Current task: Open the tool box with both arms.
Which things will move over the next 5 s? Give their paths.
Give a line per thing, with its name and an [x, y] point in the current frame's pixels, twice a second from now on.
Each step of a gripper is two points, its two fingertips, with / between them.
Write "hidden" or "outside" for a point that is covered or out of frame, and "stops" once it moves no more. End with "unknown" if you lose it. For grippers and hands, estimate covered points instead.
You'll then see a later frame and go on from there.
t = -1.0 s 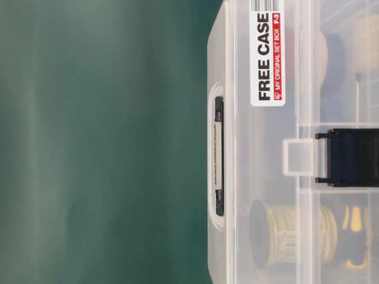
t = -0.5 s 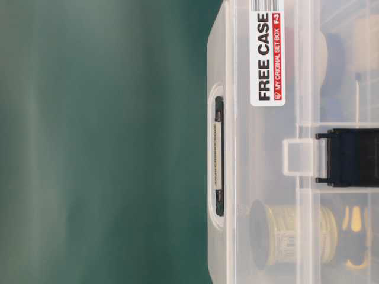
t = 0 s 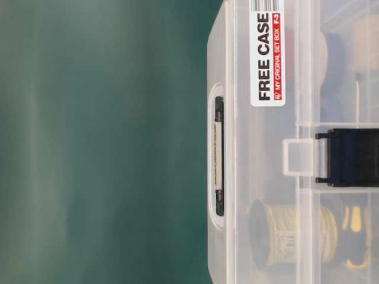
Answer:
translucent plastic toolbox lid: [258, 148] [258, 148] [258, 148] [236, 147] [208, 147] [197, 147] [188, 149] [184, 151] [188, 153] [191, 152] [203, 152]
left gripper: outside outside outside outside outside outside outside outside [157, 269]/[166, 269] [161, 264]/[169, 266] [171, 274]/[177, 276]
right gripper: outside outside outside [214, 1]/[217, 2] outside outside outside [158, 25]/[164, 24] [162, 34]/[169, 33] [167, 37]/[174, 35] [174, 27]/[179, 24]

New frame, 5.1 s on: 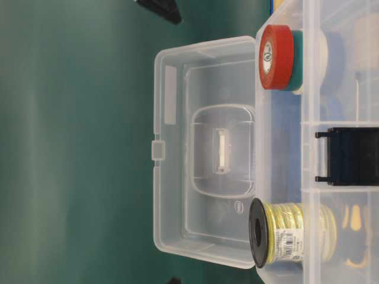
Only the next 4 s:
right gripper: [176, 24]/[181, 21] [170, 14]/[176, 11] [172, 11]/[179, 7] [180, 12]/[188, 7] outside outside outside outside outside

